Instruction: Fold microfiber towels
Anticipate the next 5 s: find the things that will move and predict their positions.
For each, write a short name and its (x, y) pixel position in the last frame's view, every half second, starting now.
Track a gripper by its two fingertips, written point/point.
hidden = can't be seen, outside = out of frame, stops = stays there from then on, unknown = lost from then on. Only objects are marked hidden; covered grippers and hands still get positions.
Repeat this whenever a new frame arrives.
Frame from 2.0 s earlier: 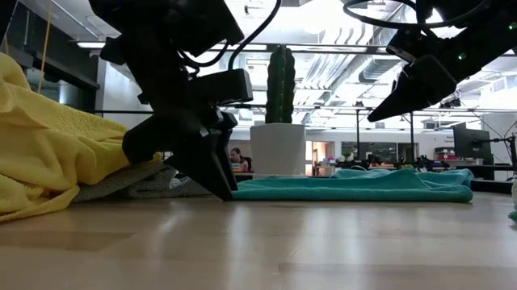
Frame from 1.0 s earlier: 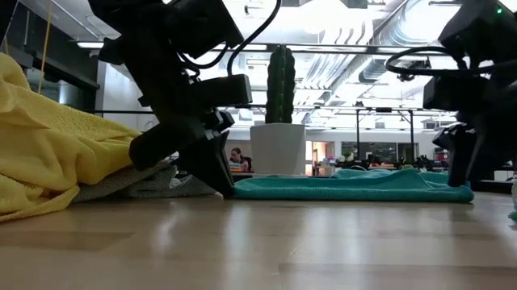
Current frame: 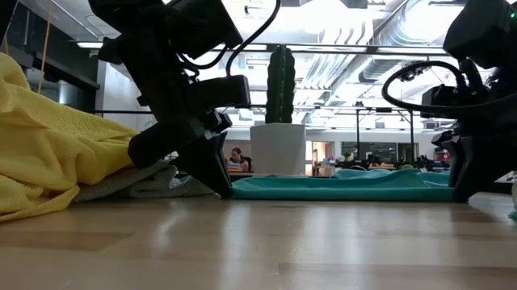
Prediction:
teal microfiber towel: (350, 188) (364, 191) (361, 184) (358, 177) (353, 174) (358, 174) (374, 175) (384, 171) (388, 174) (389, 179) (391, 184)
robot's left gripper: (228, 180)/(228, 180) (236, 170)/(236, 170) (249, 152)/(249, 152) (252, 149)/(252, 149) (257, 144)/(257, 144) (260, 144)/(260, 144) (247, 141)/(247, 141) (263, 130)/(263, 130) (259, 149)/(259, 149) (265, 145)/(266, 145) (263, 142)/(265, 144)
robot's right gripper: (467, 208)/(464, 207) (500, 197)/(499, 197) (474, 157)/(474, 157) (459, 161)/(459, 161) (444, 156)/(444, 156) (450, 165)/(450, 165) outside (499, 142)/(499, 142) (490, 152)/(490, 152) (488, 169)/(488, 169) (469, 164)/(472, 164)

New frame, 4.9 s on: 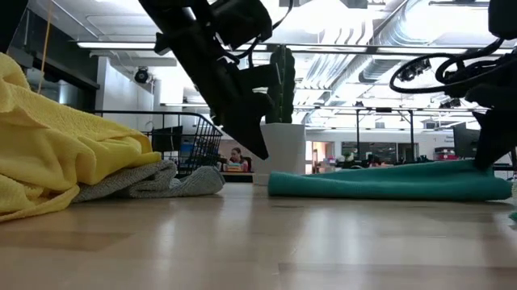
teal microfiber towel: (391, 184) (391, 184) (391, 184) (391, 184) (391, 184) (367, 185) (358, 185) (358, 186) (362, 186) (385, 181) (397, 165)
robot's left gripper: (263, 143)/(265, 144) (272, 111)/(276, 113) (314, 22)/(315, 14) (297, 6)/outside outside outside (281, 5)/outside (278, 10)/(278, 2) (279, 9)/(279, 1) (279, 10)/(278, 2) (319, 67)/(320, 66)
robot's right gripper: (478, 167)/(480, 167) (458, 147)/(467, 146) (477, 156)/(484, 157) outside outside (466, 192)/(466, 192) (467, 169)/(469, 169) (445, 180)/(461, 189) (432, 192)/(449, 203) (462, 172)/(463, 172) (445, 137)/(446, 137)

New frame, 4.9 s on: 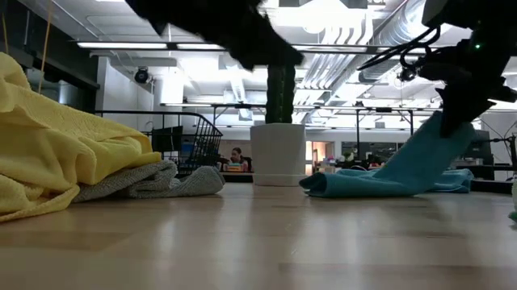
teal microfiber towel: (397, 165) (397, 165) (388, 162) (379, 160) (369, 164) (359, 174) (354, 180) (349, 180) stops
robot's left gripper: (305, 52)/(306, 49) (356, 138)/(356, 138) (344, 170)/(344, 170) (346, 181)/(346, 181) (350, 185)/(350, 185) (350, 184)/(350, 184) (350, 184)/(350, 184) (331, 162)/(331, 162) (317, 123)/(317, 123) (359, 140)/(359, 140) (331, 159)/(331, 159)
robot's right gripper: (445, 137)/(446, 137) (444, 136)/(444, 136) (427, 130)/(428, 130) (402, 117)/(402, 117) (368, 133)/(368, 133) (354, 166)/(354, 166) (336, 152)/(345, 162) (342, 116)/(350, 131) (362, 121)/(368, 130) (356, 119)/(364, 125) (353, 117)/(362, 121)

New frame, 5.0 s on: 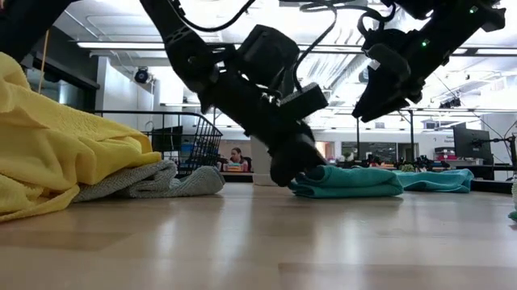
teal microfiber towel: (346, 182) (346, 182) (346, 182) (346, 182) (346, 182) (343, 182) (337, 181) (335, 182) (335, 183) (337, 182) (328, 174)
robot's left gripper: (331, 159)/(331, 159) (337, 120)/(337, 120) (350, 144)/(350, 144) (333, 158)/(333, 158) (298, 151)/(298, 151) (311, 52)/(311, 52) outside outside outside outside outside
robot's right gripper: (353, 117)/(362, 121) (352, 116)/(362, 120) (351, 115)/(361, 118) (352, 115)/(362, 119) (352, 115)/(362, 119) (372, 127)/(365, 132) (361, 188)/(346, 172) (348, 179)/(335, 164) (355, 199)/(342, 187) (353, 198)/(349, 195) (349, 195)/(349, 195)

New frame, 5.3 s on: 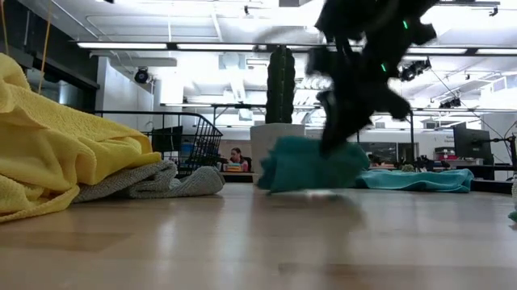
teal microfiber towel: (313, 164) (265, 150) (216, 136) (167, 122) (174, 136) (180, 151) (183, 167) stops
robot's right gripper: (317, 150)/(317, 150) (243, 49)/(243, 49) (200, 77)/(200, 77) (177, 112)/(177, 112) (185, 119)/(185, 119) (190, 124)/(194, 124) (197, 122)/(203, 120) (233, 88)/(234, 90) (288, 105)/(287, 106) (319, 64)/(319, 65) (320, 50)/(319, 52)

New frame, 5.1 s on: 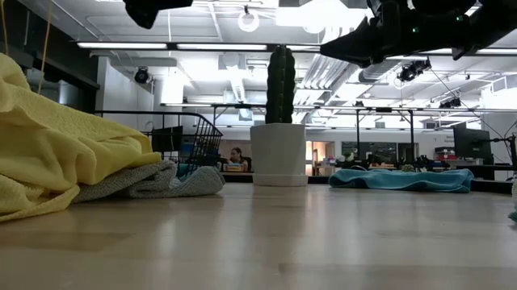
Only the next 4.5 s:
robot's left gripper: outside (105, 57)/(56, 53) (58, 95)/outside (57, 101)/outside (4, 64)/outside (36, 70)/outside (45, 81)/outside (34, 78)/outside (32, 69)/outside (29, 88)/outside
robot's right gripper: (320, 50)/(319, 52) (320, 52)/(319, 54) (320, 53)/(319, 55) (319, 55)/(319, 57) (319, 55)/(320, 59) (324, 39)/(324, 44) (325, 46)/(327, 50) stops

